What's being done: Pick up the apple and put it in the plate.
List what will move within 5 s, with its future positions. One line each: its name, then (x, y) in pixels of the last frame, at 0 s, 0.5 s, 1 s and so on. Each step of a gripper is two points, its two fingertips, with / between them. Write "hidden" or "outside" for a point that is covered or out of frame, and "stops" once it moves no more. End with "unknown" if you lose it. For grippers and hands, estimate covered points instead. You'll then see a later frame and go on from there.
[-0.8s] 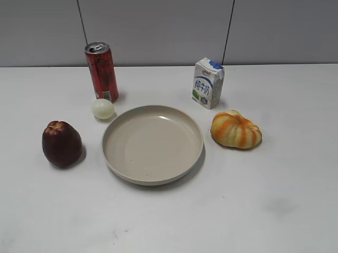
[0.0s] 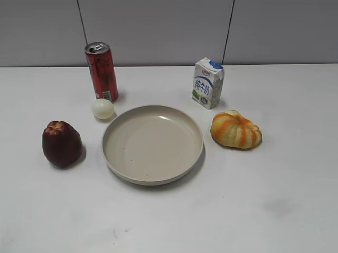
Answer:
dark red apple: (62, 144) (62, 144) (62, 144) (59, 143) (57, 143) (97, 106) (140, 129) (147, 135) stops
robot's left gripper: outside outside (20, 106)/(53, 114) (45, 126)/(74, 135) (45, 136)/(70, 143) (80, 87)/(106, 94) (136, 120)/(159, 129) (135, 115)/(162, 126) (73, 38)/(107, 54) outside outside

